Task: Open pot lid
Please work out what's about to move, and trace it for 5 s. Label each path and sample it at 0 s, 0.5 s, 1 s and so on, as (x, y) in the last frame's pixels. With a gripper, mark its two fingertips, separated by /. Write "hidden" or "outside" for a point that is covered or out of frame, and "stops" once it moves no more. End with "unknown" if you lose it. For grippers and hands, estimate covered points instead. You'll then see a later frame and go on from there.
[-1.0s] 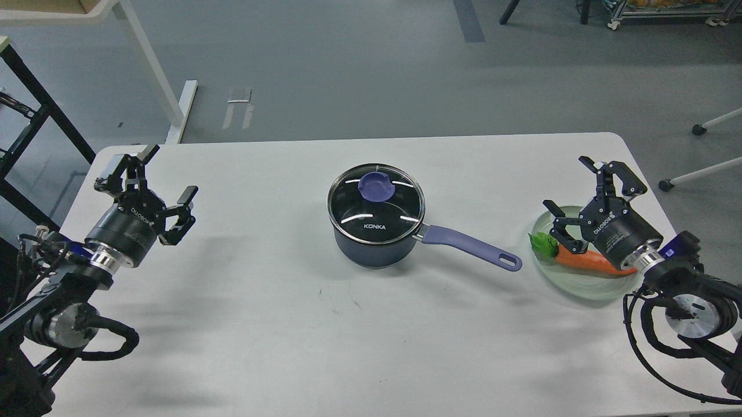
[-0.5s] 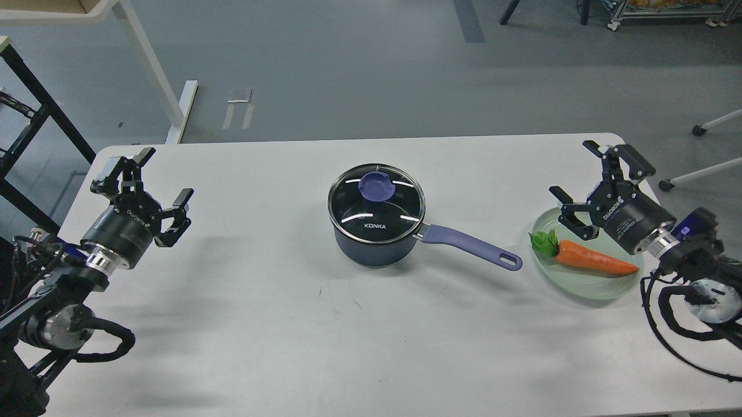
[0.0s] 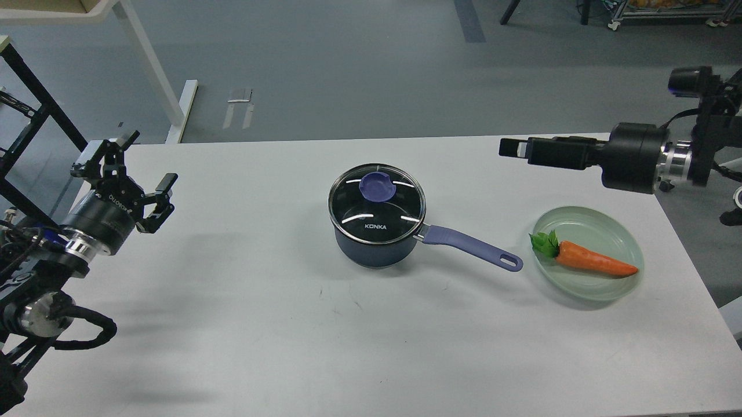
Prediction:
glass pot lid with purple knob: (377, 204) (377, 204) (377, 204) (377, 204) (374, 205) (372, 207) (370, 205) (360, 189) (350, 174) (256, 187) (215, 233)
robot's left gripper: (137, 134)/(173, 173) (130, 130)/(167, 170) (133, 129)/(170, 168) (153, 111)/(182, 152) (335, 127)/(308, 116) (412, 178)/(388, 138) (407, 201)/(383, 163) (396, 206)/(377, 176) (395, 190)/(383, 171) (271, 175)/(257, 156) (212, 243)/(195, 225)
robot's right gripper: (505, 140)/(529, 142) (462, 258)/(483, 223) (465, 267)/(477, 245) (465, 261)/(472, 249) stops

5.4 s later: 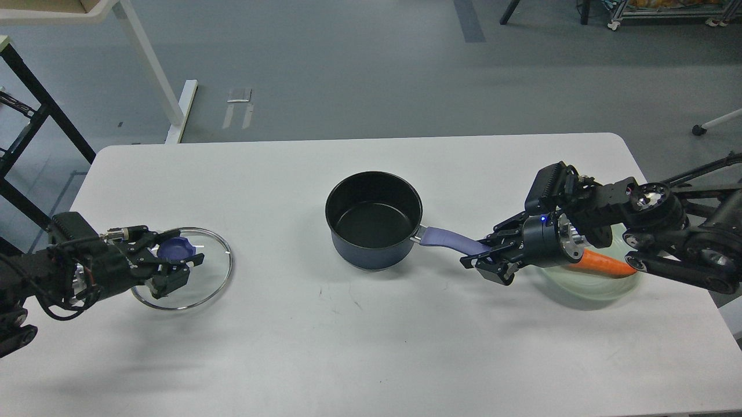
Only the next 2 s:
robot's left gripper: (203, 261)/(180, 238) (199, 264)/(169, 236) (170, 126)/(165, 161) (132, 93)/(164, 136) (130, 92)/(166, 134)
robot's right gripper: (465, 263)/(472, 250) (467, 262)/(474, 248) (467, 262)/(475, 248) (472, 261)/(493, 228) (526, 101)/(545, 123)

